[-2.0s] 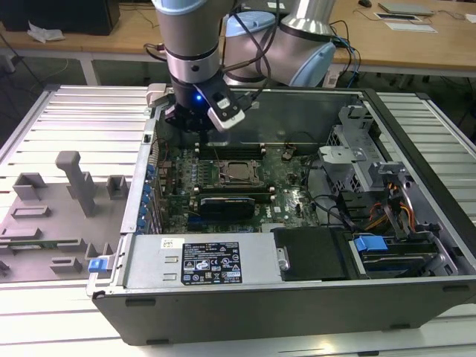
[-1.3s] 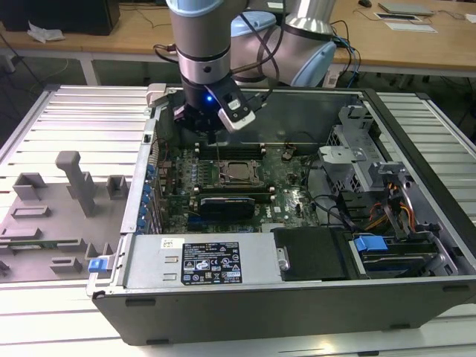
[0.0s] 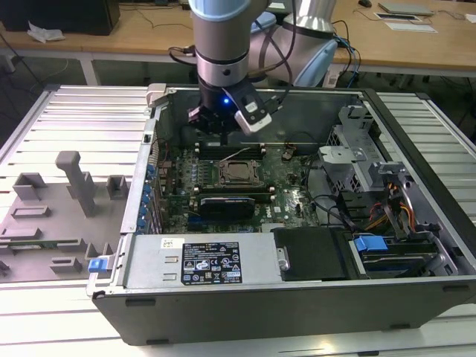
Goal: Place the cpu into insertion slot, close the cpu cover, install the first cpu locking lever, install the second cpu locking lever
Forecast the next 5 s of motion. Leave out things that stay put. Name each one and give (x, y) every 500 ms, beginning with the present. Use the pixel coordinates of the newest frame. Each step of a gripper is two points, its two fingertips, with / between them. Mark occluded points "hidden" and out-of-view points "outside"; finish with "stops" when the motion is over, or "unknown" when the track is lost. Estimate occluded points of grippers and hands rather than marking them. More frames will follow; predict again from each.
gripper: (222, 142)/(222, 142) (231, 143)/(231, 143) (236, 143)/(236, 143) (241, 144)/(240, 144) (242, 145)/(242, 145) (242, 147)/(242, 147) stops

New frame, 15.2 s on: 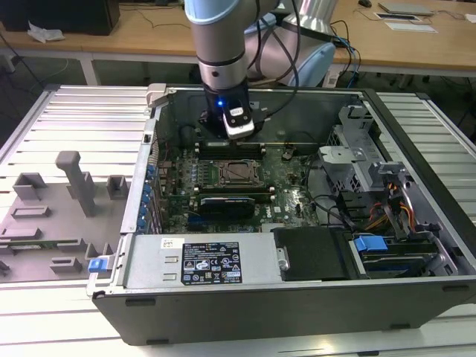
gripper: (236, 151)/(236, 151) (234, 151)/(233, 151) (234, 156)/(234, 156) (235, 164)/(234, 164) (234, 165)/(234, 165) (235, 165)/(235, 165) (239, 166)/(239, 166) (240, 163)/(239, 163) stops

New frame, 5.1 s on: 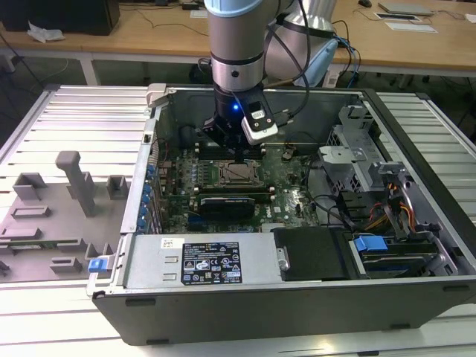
gripper: (240, 161)/(239, 161) (240, 159)/(240, 159) (240, 163)/(240, 163) (241, 170)/(240, 170) (241, 174)/(240, 174) (239, 175)/(238, 175) (232, 176)/(232, 176) (227, 178)/(227, 178) (223, 181)/(223, 181) stops

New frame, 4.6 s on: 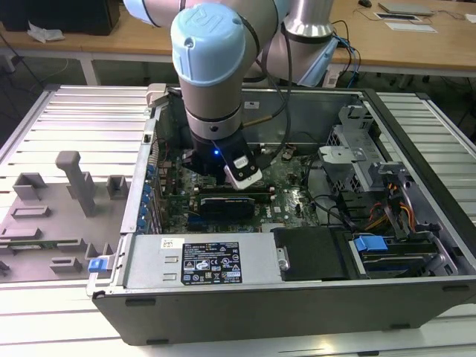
gripper: (221, 182)/(221, 182) (221, 182)/(220, 182) (219, 182)/(219, 182) (219, 184)/(219, 184) (219, 181)/(219, 181) (219, 175)/(219, 175) (224, 176)/(224, 176) (233, 176)/(233, 176) (242, 171)/(242, 171) (241, 167)/(241, 167) (242, 165)/(241, 165)

